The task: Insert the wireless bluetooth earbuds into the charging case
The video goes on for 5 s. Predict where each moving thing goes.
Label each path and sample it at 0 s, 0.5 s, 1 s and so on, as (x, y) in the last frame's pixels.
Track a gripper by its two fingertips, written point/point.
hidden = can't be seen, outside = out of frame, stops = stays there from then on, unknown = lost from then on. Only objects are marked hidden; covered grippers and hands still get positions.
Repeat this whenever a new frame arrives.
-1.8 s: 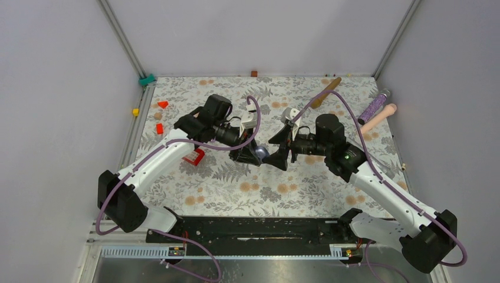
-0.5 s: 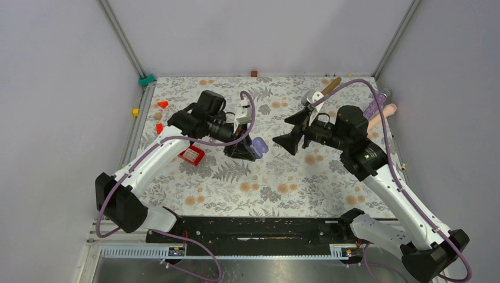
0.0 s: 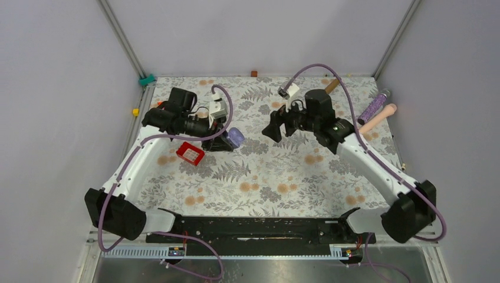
lavender charging case: (235, 138) (220, 148) (218, 148) (217, 147) (216, 146) stops
robot's left gripper: (234, 143)/(234, 149) (218, 154)/(219, 160) (218, 152)/(219, 158) (215, 151)/(217, 156) stops
robot's right gripper: (263, 131)/(275, 119) (243, 119)/(253, 118) (240, 131)/(248, 133) (238, 128)/(242, 130) (236, 130)/(240, 132) (236, 131)/(240, 132) (233, 132)/(236, 133) (230, 131)/(234, 132) (235, 131)/(239, 132) stops

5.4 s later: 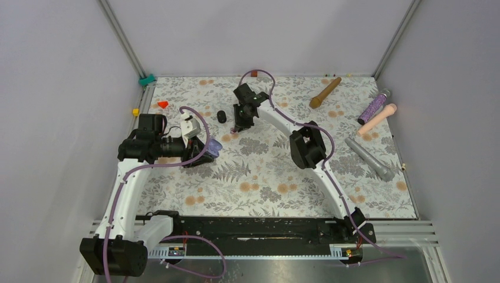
robot's right gripper: (235, 131)/(238, 131) (232, 132)/(235, 132) (227, 132)/(232, 132) (224, 131)/(232, 130) (223, 136)/(232, 134) (222, 136)/(232, 132) (223, 135)/(227, 133) (219, 137)/(224, 133) (217, 129)/(224, 121) (215, 135)/(220, 124) (216, 135)/(220, 124)

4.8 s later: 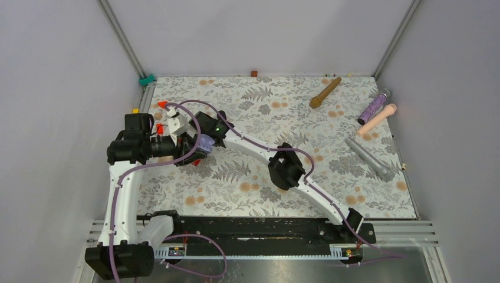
lavender charging case: (205, 143) (205, 145) (205, 148) (204, 147) (202, 145) (201, 144) (199, 143) (197, 142) stops
robot's right gripper: (215, 137)/(219, 126) (219, 133)/(221, 121) (226, 131)/(227, 123) (243, 129)/(245, 125) (265, 138)/(267, 135) (262, 133)/(266, 129) (246, 123)/(253, 115) (223, 136)/(232, 126) (213, 141)/(220, 128) (205, 141)/(209, 127) (208, 139)/(208, 125)

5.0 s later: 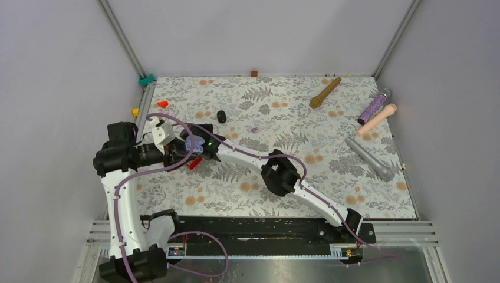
robot's right gripper: (208, 139)/(208, 125) (222, 134)/(222, 126) (254, 131)/(256, 126) (270, 140)/(272, 137) (269, 145)/(274, 141) (272, 126)/(276, 123) (280, 141)/(282, 138) (283, 142)/(285, 139) (279, 137)/(281, 135) (278, 147)/(280, 144) (279, 150)/(282, 147)

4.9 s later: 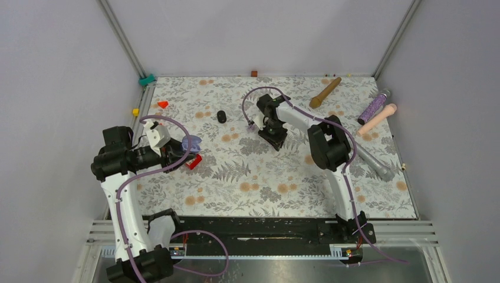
robot's right gripper: (278, 150)/(280, 147) (276, 137)/(279, 135) (275, 143)/(278, 141) (274, 143)/(277, 142) (270, 145)/(274, 144) (270, 150)/(272, 149) (270, 142)/(272, 141) (272, 139)/(275, 137) (270, 142)/(273, 140) (268, 145)/(272, 142) (270, 149)/(273, 146)

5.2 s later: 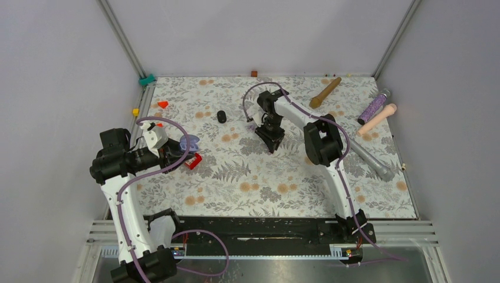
purple earbud: (270, 152) hidden (266, 152) (266, 152) (266, 154) (268, 159) (270, 164) stops
robot's right gripper: (272, 153)/(275, 150) (270, 159)/(272, 157) (266, 147)/(269, 145) (264, 147)/(266, 145) (261, 149)/(264, 147) (263, 153)/(267, 151) (266, 162)/(269, 161) stops

